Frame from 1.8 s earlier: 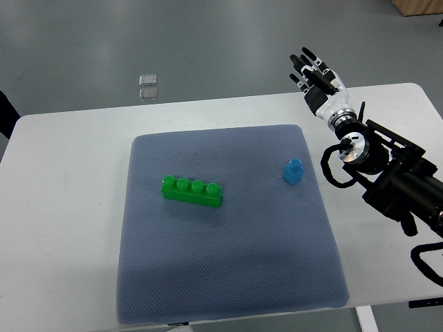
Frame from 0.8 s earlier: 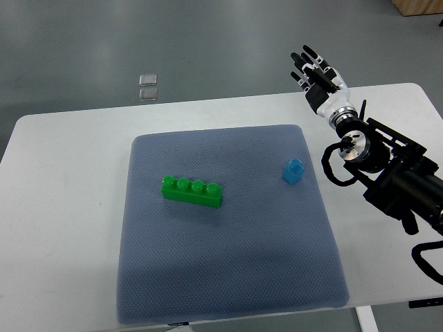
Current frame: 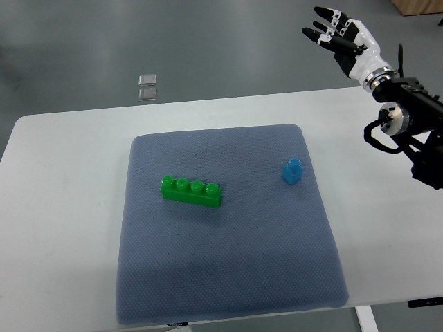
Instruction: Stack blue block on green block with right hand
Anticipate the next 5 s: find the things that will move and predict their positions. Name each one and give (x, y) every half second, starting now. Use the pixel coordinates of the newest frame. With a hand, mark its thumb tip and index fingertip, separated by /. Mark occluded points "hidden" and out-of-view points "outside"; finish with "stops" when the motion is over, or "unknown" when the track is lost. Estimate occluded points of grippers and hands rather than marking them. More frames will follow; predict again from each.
small blue block: (293, 172) (293, 172) (293, 172) (293, 172) (293, 172) (293, 172) (293, 172) (292, 171) (290, 169) (288, 165) (285, 160)
black and white robot hand: (320, 44)/(315, 8) (301, 86)/(284, 53) (306, 137)/(281, 117) (309, 167)/(282, 152) (309, 176)/(284, 161) (306, 177)/(283, 161) (303, 177)/(280, 160) (298, 177)/(277, 162) (295, 174)/(277, 163) (292, 169)/(276, 161) (289, 165)/(273, 158)

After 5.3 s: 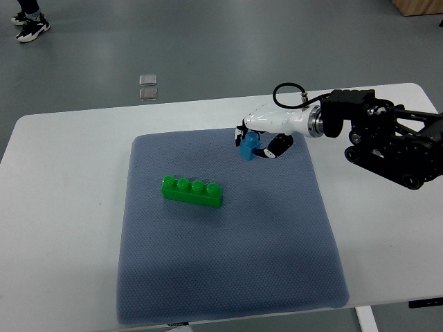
small blue block: (250, 147) (204, 167) (197, 181) (197, 181) (194, 180) (195, 183) stops
black and white robot hand: (254, 151)/(237, 145) (209, 171)/(191, 168) (203, 184)/(184, 182) (203, 184)/(184, 182) (200, 183)/(181, 182) (201, 187)/(182, 185) (200, 188)/(181, 186) (201, 188)/(181, 186) (201, 187)/(181, 184) (206, 183)/(179, 175) (218, 157)/(192, 141)

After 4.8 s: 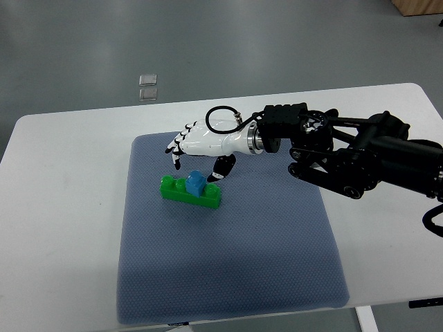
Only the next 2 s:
black and white robot hand: (208, 180)/(178, 169) (233, 124)/(212, 101) (259, 80)/(254, 50) (292, 72)/(289, 45) (306, 77)/(299, 51)

